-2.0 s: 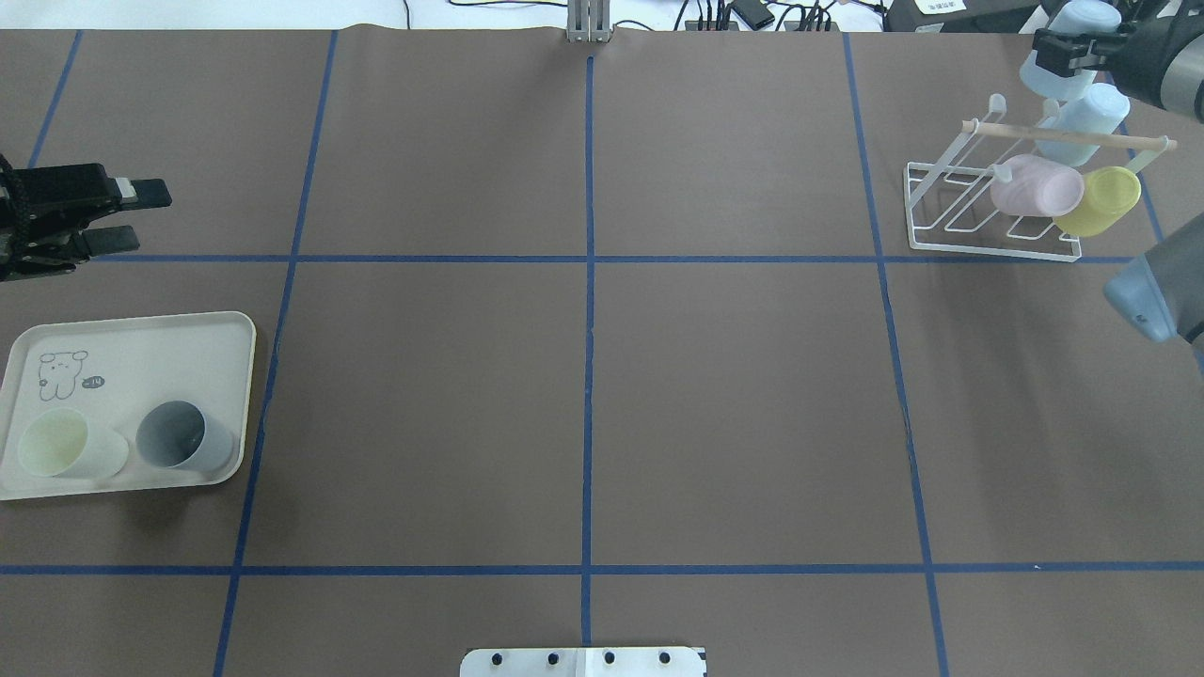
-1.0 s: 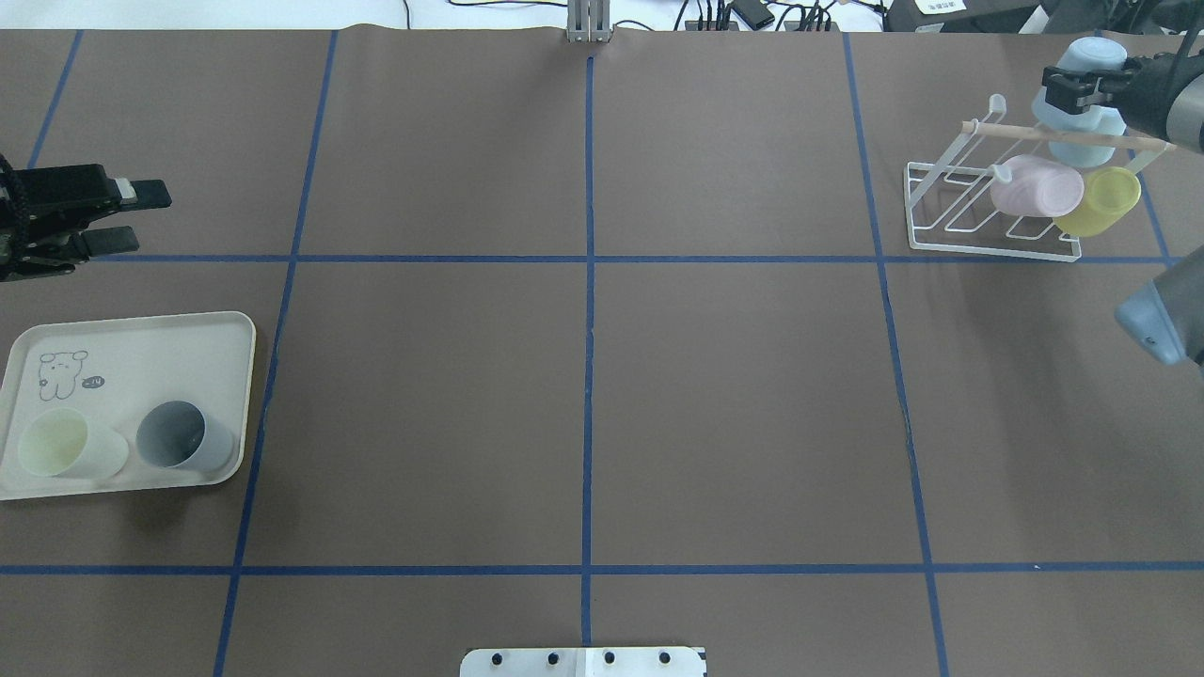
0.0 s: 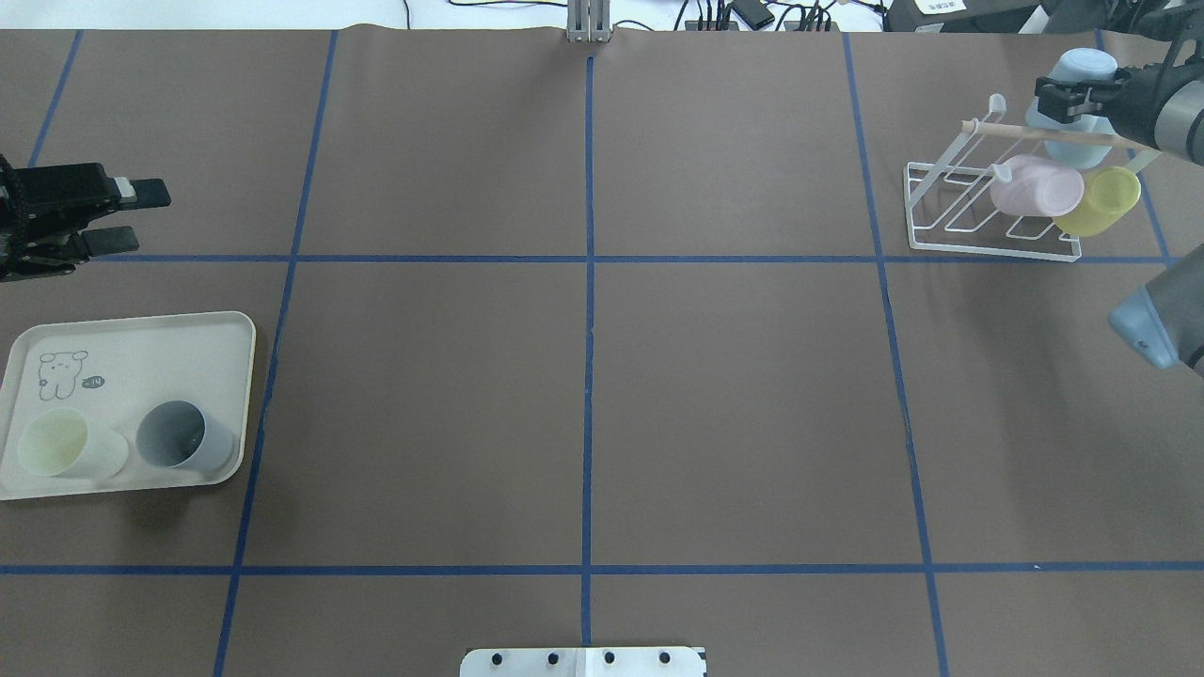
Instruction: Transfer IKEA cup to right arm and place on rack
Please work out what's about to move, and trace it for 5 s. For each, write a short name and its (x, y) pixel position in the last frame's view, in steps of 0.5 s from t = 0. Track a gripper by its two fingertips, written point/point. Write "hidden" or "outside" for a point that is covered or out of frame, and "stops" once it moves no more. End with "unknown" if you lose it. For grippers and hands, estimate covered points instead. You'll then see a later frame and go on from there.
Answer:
light blue cup: (1072, 92) (1039, 117) (1031, 124) stops
robot's left gripper: (135, 235)/(164, 195) (135, 235)/(164, 194) (135, 235)/(164, 195) (103, 235)/(133, 198) outside/(10, 208) outside outside outside/(4, 421) outside/(44, 430) (14, 412)/(64, 433) (33, 428)/(60, 439)
robot's right gripper: (1040, 85)/(1092, 74) (1037, 85)/(1091, 73) (1030, 85)/(1101, 69) (1046, 58)/(1115, 42) (1059, 44)/(1128, 31) (1004, 57)/(1066, 59) (940, 80)/(998, 89) (930, 80)/(988, 90) stops

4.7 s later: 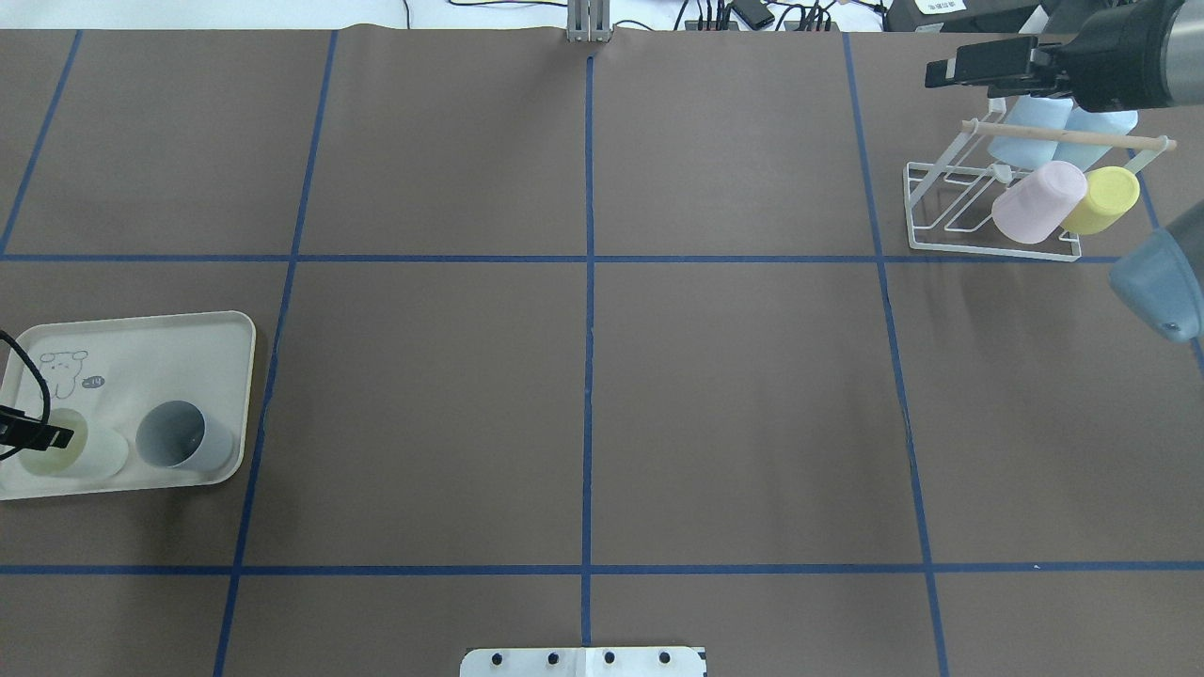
cream white cup: (72, 446) (72, 446) (72, 446) (31, 442) (36, 371) (77, 248) (118, 124) (246, 79) (331, 62) (362, 52) (370, 34)
robot's left gripper: (20, 419)/(66, 438) (33, 432)/(52, 441) (32, 437)/(41, 441) (1, 447)/(2, 447) outside outside (81, 137)/(82, 136) (228, 111)/(228, 110) (314, 107)/(314, 105) (352, 102)/(351, 100) (370, 85)/(369, 84)
robot's right gripper: (928, 79)/(986, 88) (928, 78)/(986, 87) (929, 79)/(987, 88) (929, 78)/(986, 87) (927, 78)/(984, 87) (905, 78)/(961, 93) (856, 80)/(912, 103) (806, 53)/(859, 95) (735, 19)/(785, 81) (665, 36)/(712, 103) (612, 35)/(657, 109)

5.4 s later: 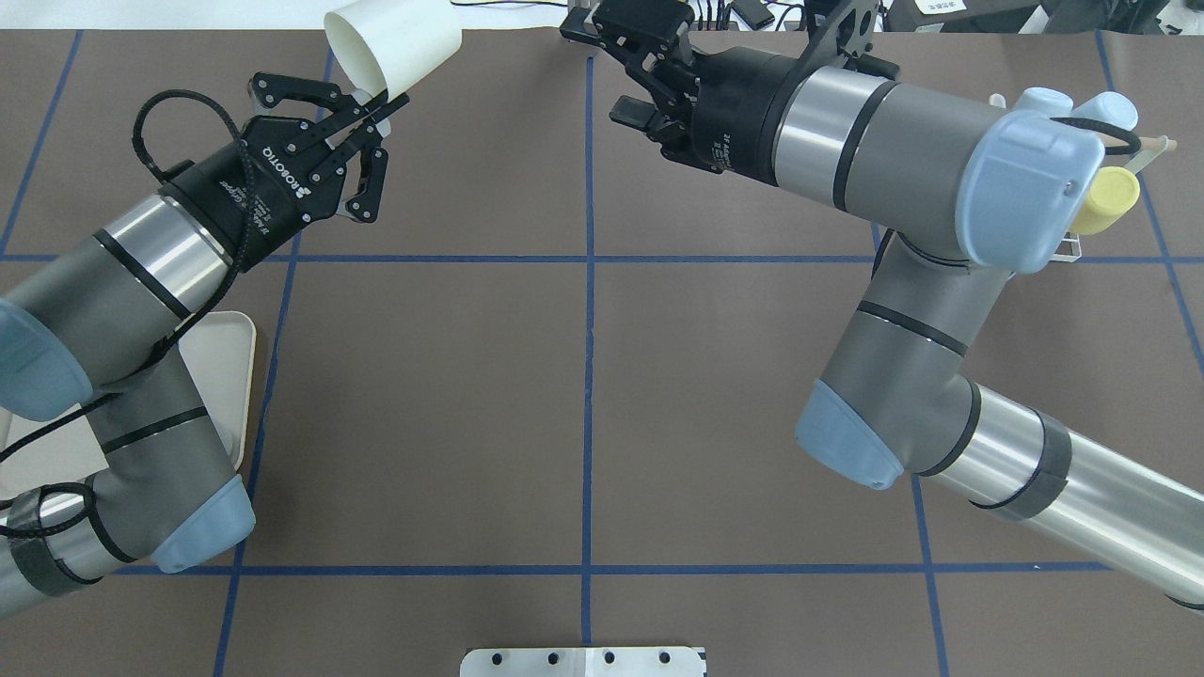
cream white cup: (393, 41) (411, 40) (440, 60) (462, 75) (482, 87) (489, 89) (492, 87) (490, 89) (502, 75) (559, 22) (678, 23)
robot's left gripper: (400, 91)/(399, 89) (420, 90)/(419, 88) (446, 114)/(445, 112) (468, 132)/(467, 130) (485, 138)/(483, 136) (491, 143)/(489, 141) (496, 139)/(495, 137) (504, 148)/(494, 133) (514, 192)/(455, 98) (494, 197)/(438, 98) (416, 235)/(392, 157)
robot's right gripper: (570, 28)/(614, 107) (547, 44)/(581, 120) (503, 33)/(538, 115) (491, 31)/(527, 114) (489, 31)/(525, 114) (491, 29)/(526, 112) (491, 30)/(525, 112) (486, 34)/(511, 97) (490, 25)/(515, 89) outside/(577, 21) outside/(689, 18)

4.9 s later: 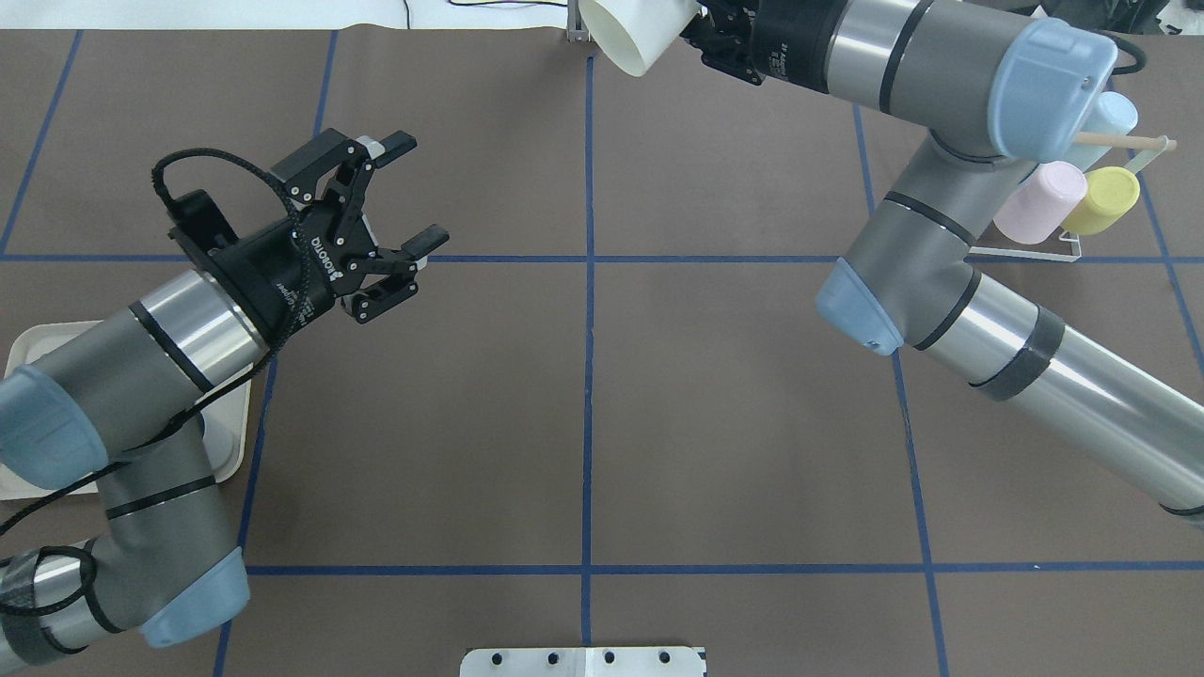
cream white cup: (641, 17) (783, 39) (925, 61) (1007, 99) (1026, 136) (1040, 152) (1029, 158) (1026, 158) (1022, 145) (1017, 138) (1007, 145)
robot's left gripper: (440, 224)/(408, 140) (356, 259)/(350, 192) (288, 274)/(295, 217) (242, 286)/(254, 234) stops
robot's right gripper: outside/(657, 14) outside/(807, 10) (923, 15)/(967, 31) (982, 81)/(1039, 76) (996, 124)/(1057, 118) (1011, 137)/(1074, 130) (995, 145)/(1057, 137) (993, 147)/(1056, 137) (990, 133)/(1053, 122) (986, 125)/(1049, 113) (977, 133)/(1039, 121)

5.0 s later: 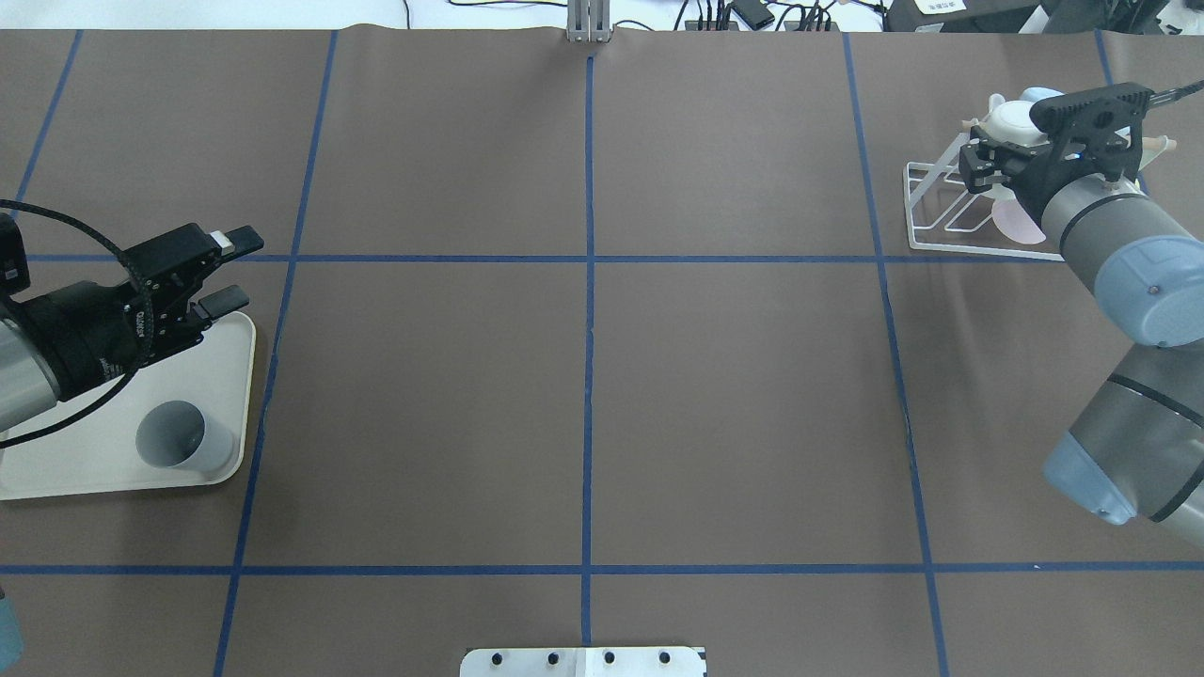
cream white cup: (1006, 145) (997, 156) (996, 162) (998, 167) (991, 176) (979, 193) stops
robot's left gripper: (244, 289)/(256, 238) (244, 289)/(256, 238) (245, 290)/(258, 238) (245, 289)/(257, 237) (244, 289)/(257, 238) (244, 290)/(257, 238) (235, 296)/(258, 248) (141, 319)/(189, 291) (49, 381)/(111, 372) (61, 416)/(132, 418) (103, 436)/(170, 442)
robot's right gripper: (977, 134)/(1038, 121) (967, 147)/(1027, 135) (970, 152)/(1029, 140) (973, 158)/(1032, 146) (970, 163)/(1029, 151) (953, 173)/(1030, 156) (948, 163)/(1026, 145) (954, 164)/(1031, 146) (932, 181)/(1002, 171) (923, 185)/(992, 177) (920, 186)/(988, 179)

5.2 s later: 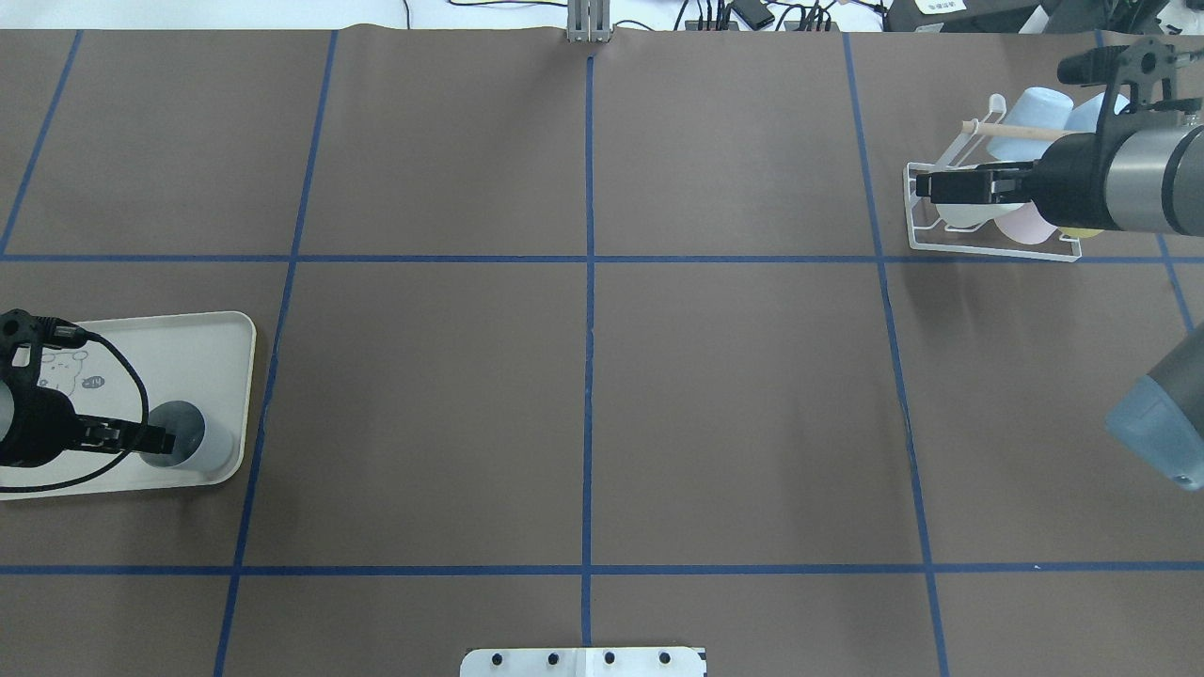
grey cup: (184, 436) (174, 443) (149, 425) (151, 284) (212, 150) (298, 117) (352, 102) (379, 104) (410, 110) (453, 126) (499, 141)
robot's left gripper: (106, 437)/(171, 443) (137, 440)/(147, 440) (114, 418)/(116, 417) (105, 285)/(107, 285) (176, 169)/(177, 168) (277, 149)/(277, 147) (338, 135)/(338, 133) (377, 149)/(376, 147) (414, 156)/(413, 154) (466, 177)/(465, 175) (506, 189)/(504, 187)
robot's right gripper: (919, 186)/(988, 179) (918, 185)/(987, 178) (909, 181)/(977, 175) (879, 158)/(945, 161) (758, 126)/(820, 154) (667, 112)/(718, 159) (652, 109)/(685, 166) (634, 96)/(663, 159) (599, 83)/(626, 154) (572, 84)/(598, 160) (560, 98)/(586, 173)

